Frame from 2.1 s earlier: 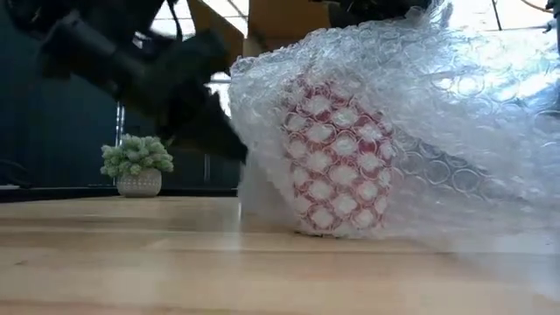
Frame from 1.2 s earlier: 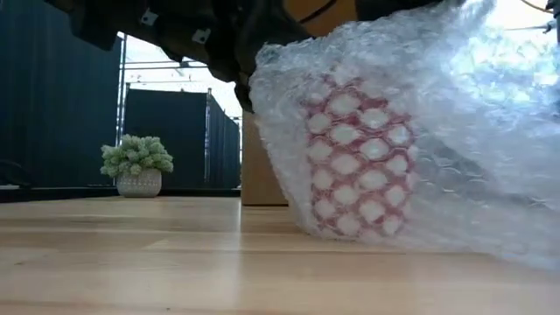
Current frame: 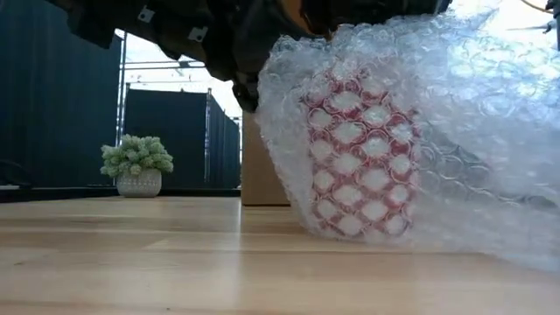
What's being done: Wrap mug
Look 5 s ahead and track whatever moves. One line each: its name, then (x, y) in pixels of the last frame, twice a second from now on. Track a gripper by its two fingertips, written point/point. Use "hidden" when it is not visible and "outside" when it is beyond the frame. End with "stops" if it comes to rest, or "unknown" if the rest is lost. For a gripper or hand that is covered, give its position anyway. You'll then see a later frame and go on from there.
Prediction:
red and white patterned mug: (361, 156) (379, 154) (385, 153) (388, 152) (391, 149) (394, 149) (390, 148) stops
bubble wrap sheet: (421, 135) (429, 132) (432, 128) (434, 128) (435, 129) (422, 126) (418, 125) (417, 125) (420, 123) stops
left gripper: (333, 66)/(289, 112) (337, 65)/(292, 108) (338, 65)/(293, 108) (341, 64)/(295, 108) (344, 64)/(296, 108) (345, 64)/(297, 108) (341, 44)/(288, 82) (355, 69)/(309, 100) (362, 77)/(318, 108) (365, 74)/(318, 105) (359, 61)/(309, 90)
right gripper: (350, 70)/(347, 68) (359, 66)/(355, 64) (422, 47)/(419, 51) outside (442, 22)/(442, 28) (396, 64)/(401, 67) (382, 76)/(387, 78) (379, 77)/(385, 79) (396, 64)/(405, 67) (413, 53)/(424, 57) (412, 62)/(420, 64)

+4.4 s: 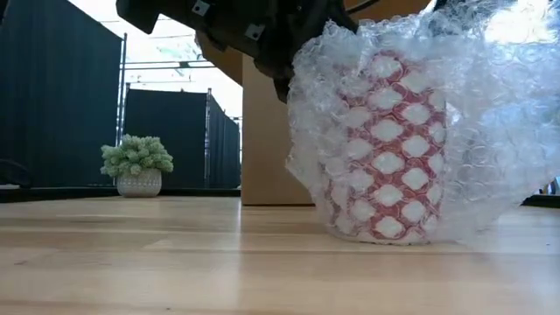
red and white patterned mug: (391, 148) (390, 146) (390, 144) (390, 143) (390, 145) (391, 147) (392, 147) (392, 147) (412, 142) hidden hidden
bubble wrap sheet: (423, 122) (421, 122) (420, 123) (419, 124) (420, 124) (421, 124) (424, 124) (423, 128) (434, 129) hidden hidden
left gripper: (366, 77)/(320, 108) (360, 64)/(311, 93) (355, 50)/(301, 78) (351, 47)/(298, 74) (351, 59)/(302, 87) (350, 69)/(307, 98) (352, 70)/(309, 100) (351, 68)/(306, 96) (347, 66)/(302, 91) outside outside
right gripper: (413, 51)/(425, 56) (412, 60)/(421, 63) (412, 69)/(417, 70) (409, 74)/(413, 74) (405, 74)/(409, 74) (401, 74)/(406, 74) outside (394, 71)/(406, 68) (424, 131)/(425, 106) outside outside

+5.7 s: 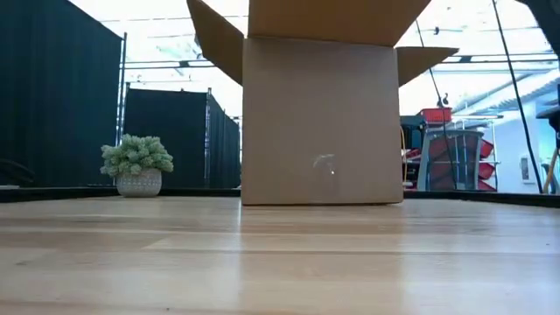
left gripper: outside outside outside outside outside (169, 66)/(144, 86) (185, 93)/(154, 112) (158, 77)/(119, 112) (148, 79)/(112, 114) (142, 81)/(109, 116) (142, 81)/(109, 116)
right gripper: outside outside outside outside (395, 17)/(423, 57) (420, 49)/(447, 95) (429, 83)/(460, 123) (429, 83)/(460, 123) (425, 94)/(462, 125) (432, 89)/(464, 119) (445, 72)/(467, 109)

